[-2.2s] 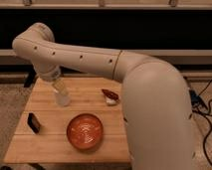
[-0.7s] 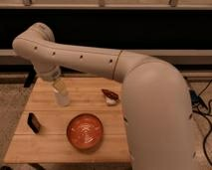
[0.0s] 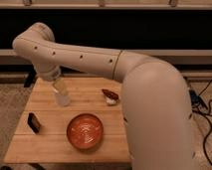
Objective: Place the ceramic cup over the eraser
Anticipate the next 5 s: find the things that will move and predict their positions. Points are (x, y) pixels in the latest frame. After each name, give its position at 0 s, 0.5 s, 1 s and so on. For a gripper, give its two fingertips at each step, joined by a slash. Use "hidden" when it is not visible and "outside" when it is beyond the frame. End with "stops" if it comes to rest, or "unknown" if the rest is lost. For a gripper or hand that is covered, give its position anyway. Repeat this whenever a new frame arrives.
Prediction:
robot's right gripper: (47, 83)/(67, 96) (47, 83)/(67, 96) (47, 83)/(67, 96) (47, 83)/(67, 96) (47, 83)/(67, 96) (47, 83)/(67, 96) (47, 83)/(67, 96) (48, 83)/(67, 96) (48, 82)/(68, 95) (57, 78)/(67, 95) (62, 79)/(66, 98)

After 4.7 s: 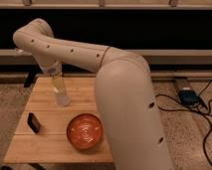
robot's right gripper: (60, 78)/(66, 96) (64, 78)/(66, 98) (72, 75)/(73, 94) (72, 76)/(75, 94) (73, 77)/(74, 92) (70, 78)/(71, 92) (63, 78)/(64, 94) (61, 81)/(62, 96) (61, 85)/(62, 99) (61, 86)/(63, 101) (60, 87)/(62, 100)

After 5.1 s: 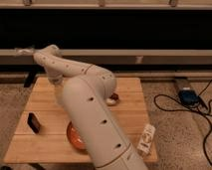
white ceramic cup: (62, 96) (62, 96) (62, 96) (60, 92) (56, 90) (52, 87) (47, 84) (38, 84) (26, 91) (23, 97) (19, 104)
robot's right gripper: (60, 88)/(62, 99) (60, 89)/(62, 98) (60, 89)/(62, 98) (60, 87)/(61, 96) (58, 85)/(57, 95) (58, 83)/(54, 94) (52, 75)/(49, 88) (38, 73)/(37, 87) (27, 80)/(26, 94) (23, 90)/(23, 105) (20, 93)/(20, 109)

